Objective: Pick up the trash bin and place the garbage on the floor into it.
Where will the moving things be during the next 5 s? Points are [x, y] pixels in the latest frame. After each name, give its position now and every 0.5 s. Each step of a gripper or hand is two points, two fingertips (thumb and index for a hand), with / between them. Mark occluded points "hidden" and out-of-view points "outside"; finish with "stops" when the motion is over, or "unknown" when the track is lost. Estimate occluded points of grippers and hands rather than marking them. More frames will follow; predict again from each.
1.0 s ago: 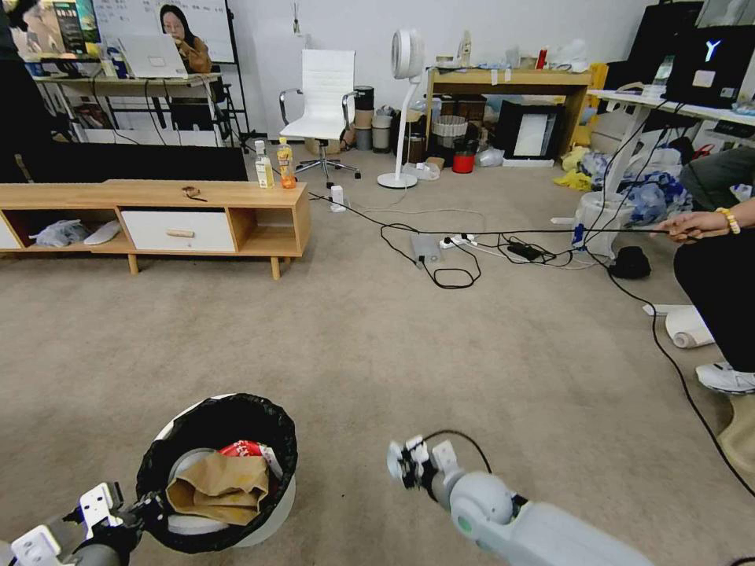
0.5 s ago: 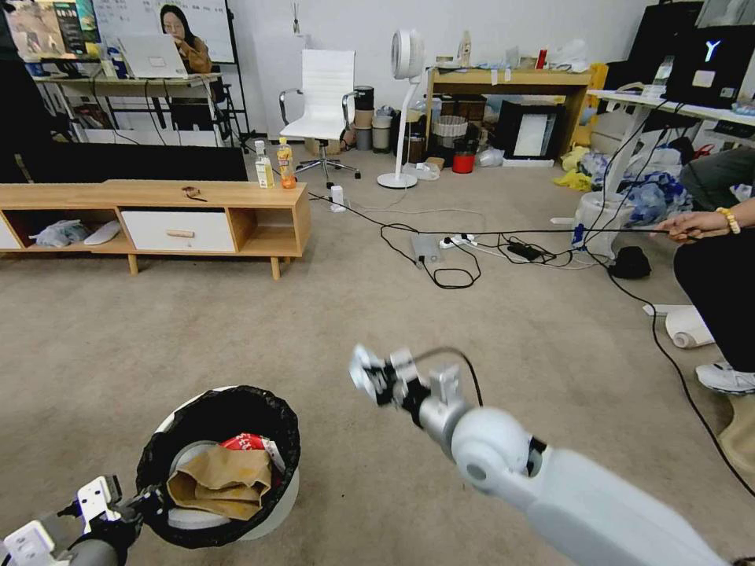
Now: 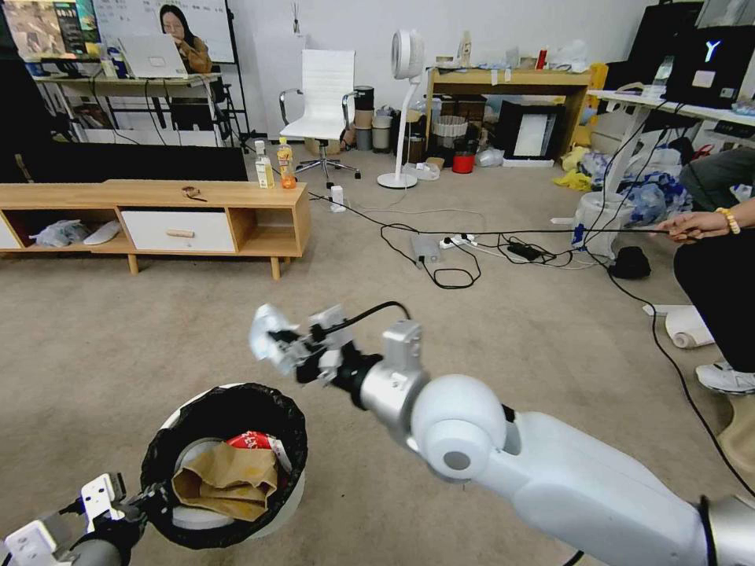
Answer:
white trash bin with black liner: [225, 467] [228, 467] [230, 468] [231, 469] [234, 470] [236, 471] [234, 473] [228, 474] [228, 474] [237, 471] [246, 468]
pale blue face mask: [271, 335] [253, 393] [248, 430] [261, 438] [265, 446] [267, 452] [267, 452] [262, 453] [262, 453] [272, 449] [282, 445]
robot's left gripper: [164, 478]/[166, 477] [170, 478]/[172, 477] [171, 477]/[173, 476] [174, 479]/[176, 478] [176, 480]/[177, 480] [179, 482]/[181, 481] [178, 482]/[179, 481] [173, 483]/[175, 482] [151, 476]/[153, 475] [170, 472]/[171, 471] [182, 472]/[184, 471]
robot's right gripper: [284, 332]/[283, 332] [245, 402]/[244, 402] [250, 435]/[250, 435] [270, 438]/[270, 438] [280, 430]/[265, 441] [292, 413]/[249, 443] [307, 360]/[256, 386] [413, 246]/[361, 253] [577, 152]/[519, 139] [671, 251]/[584, 255] [642, 316]/[557, 323]

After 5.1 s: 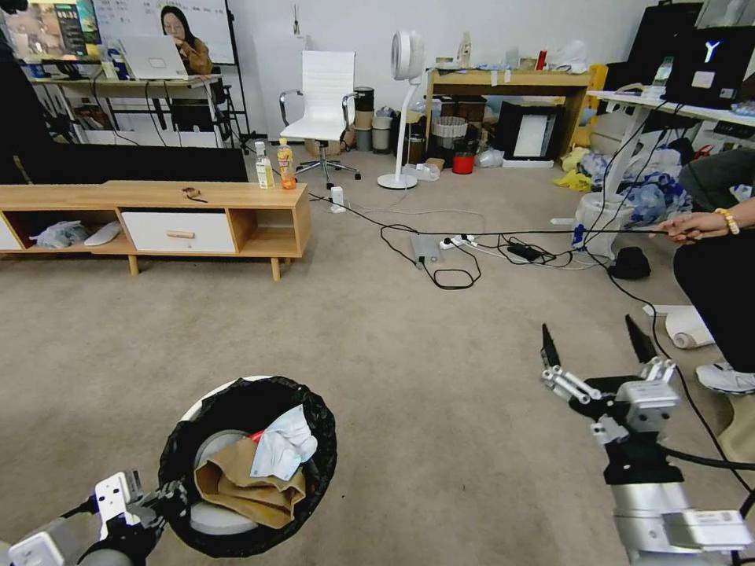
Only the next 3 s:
human hand: [669, 232]/[651, 231] [668, 233]/[652, 232] [676, 239]/[659, 237] [705, 255]/[687, 254] [727, 270]/[706, 268] [739, 277]/[716, 274] [737, 272]/[715, 270]
robot's right gripper: [630, 323]/[548, 330] [605, 349]/[529, 353] [610, 352]/[534, 354] [611, 353]/[535, 355] [610, 355]/[535, 356] stops

